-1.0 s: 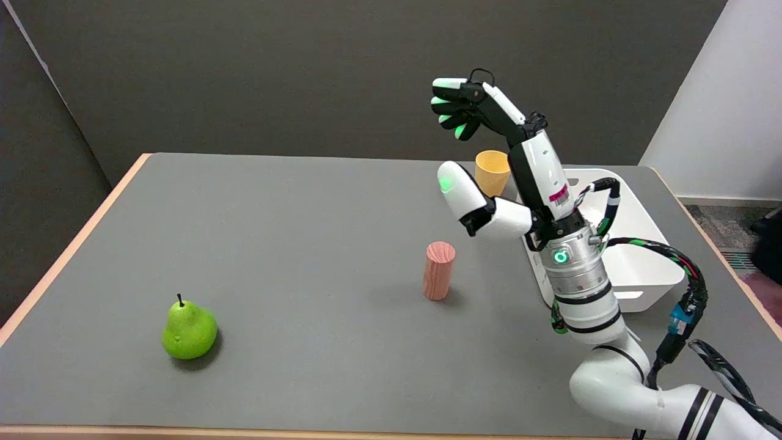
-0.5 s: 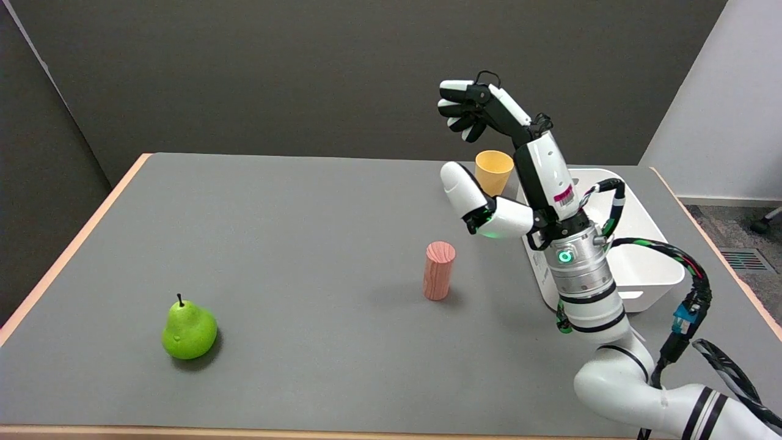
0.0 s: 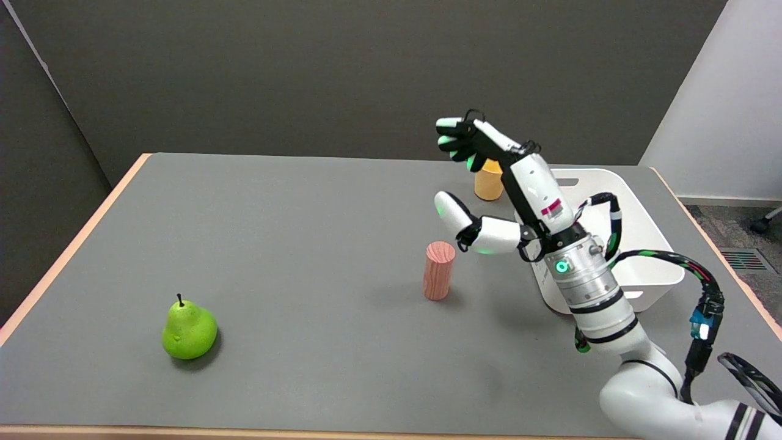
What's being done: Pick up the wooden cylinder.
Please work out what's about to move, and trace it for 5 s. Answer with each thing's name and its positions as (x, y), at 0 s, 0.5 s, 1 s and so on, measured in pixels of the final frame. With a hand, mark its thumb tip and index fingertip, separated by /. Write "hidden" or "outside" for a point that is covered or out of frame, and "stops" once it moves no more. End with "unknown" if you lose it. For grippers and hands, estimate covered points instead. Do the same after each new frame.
white and black robot hand: (440, 196)/(439, 123) (437, 220)/(439, 154) (435, 244)/(440, 185) (433, 268)/(441, 215) (429, 269)/(438, 219) (426, 271)/(436, 222) (424, 273)/(435, 227) (425, 278)/(442, 237) (426, 279)/(445, 242) (428, 275)/(444, 238) (429, 273)/(444, 236)

